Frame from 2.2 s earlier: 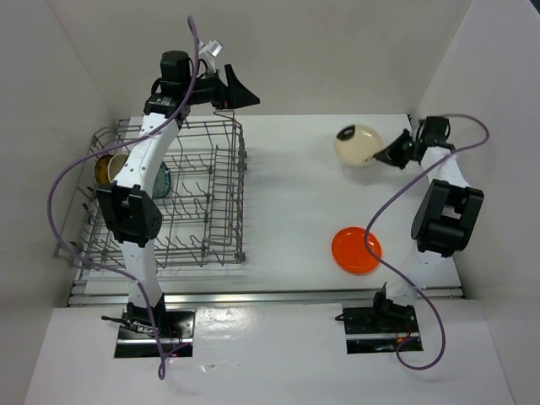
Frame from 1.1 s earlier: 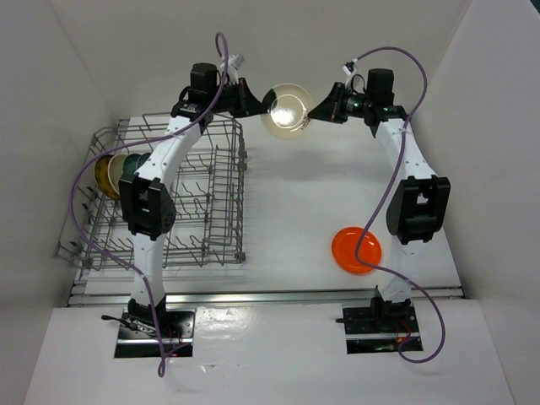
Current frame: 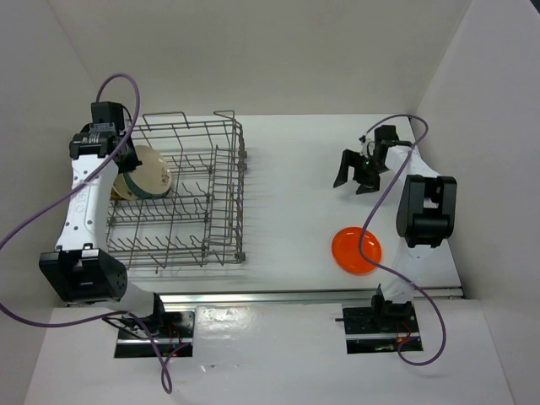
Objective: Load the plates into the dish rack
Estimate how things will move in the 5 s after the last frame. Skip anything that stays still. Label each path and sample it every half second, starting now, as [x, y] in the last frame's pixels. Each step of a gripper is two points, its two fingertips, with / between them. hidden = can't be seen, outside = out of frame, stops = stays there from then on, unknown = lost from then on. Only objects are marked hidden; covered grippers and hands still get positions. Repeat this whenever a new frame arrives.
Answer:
cream plate with dark patch: [147, 170] [140, 163] [152, 163] [160, 166] [163, 169] [166, 173] stops
orange plate: [356, 251] [356, 251] [356, 251] [356, 251] [356, 251] [356, 251] [356, 251] [356, 250] [351, 238] [321, 196] [307, 173]
robot's left gripper: [128, 169]/[128, 169] [120, 157]/[120, 157] [134, 155]/[134, 155] [146, 158]/[146, 158] [152, 164]/[152, 164] [153, 163]/[153, 163] [154, 163]/[154, 163] [157, 164]/[167, 166] [141, 162]/[171, 165] [131, 143]/[163, 143] [185, 123]/[214, 124]
robot's right gripper: [335, 185]/[356, 192] [336, 195]/[351, 197] [341, 202]/[356, 202] [343, 208]/[349, 208] [343, 203]/[343, 203] [349, 227]/[349, 227] [352, 239]/[352, 239] [346, 240]/[346, 240] [343, 236]/[343, 236] [321, 188]/[321, 188] [310, 165]/[311, 165]

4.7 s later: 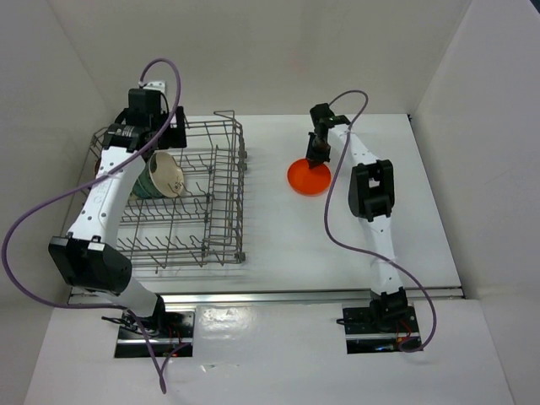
orange plate: [309, 176] [306, 171] [306, 170] [305, 170] [305, 151] [288, 124] [269, 115] [211, 118] [161, 137] [164, 159] [174, 170]
robot's left gripper: [149, 140]/[180, 139] [207, 123]/[233, 126] [213, 123]/[239, 127] [221, 122]/[245, 125] [237, 116]/[258, 118] [256, 126]/[276, 127] [264, 120]/[264, 120] [177, 97]/[178, 97] [149, 149]/[151, 149] [155, 157]/[157, 157] [169, 170]/[170, 170]
robot's right gripper: [312, 167]/[312, 167] [309, 151]/[323, 153] [327, 160]/[340, 164] [320, 169]/[328, 172] [322, 161]/[322, 161] [313, 108]/[313, 108] [287, 114]/[294, 112] [326, 104]/[347, 108] [328, 135]/[349, 144] stops

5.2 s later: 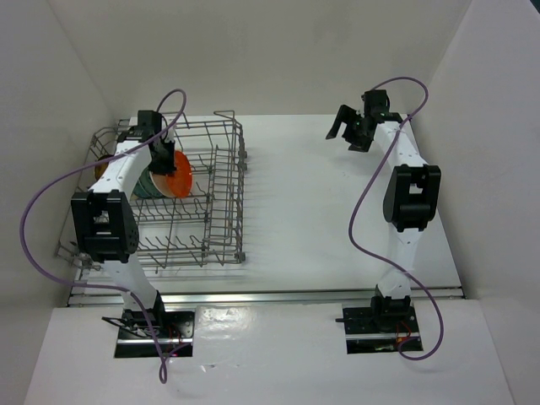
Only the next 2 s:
robot's left gripper: [171, 175]/[173, 175] [165, 176]/[180, 176] [152, 141]/[175, 141] [145, 119]/[175, 119] [147, 115]/[176, 114]
robot's right gripper: [327, 138]/[348, 148] [326, 138]/[347, 149] [325, 138]/[346, 149] [335, 112]/[359, 119] [344, 93]/[370, 99]

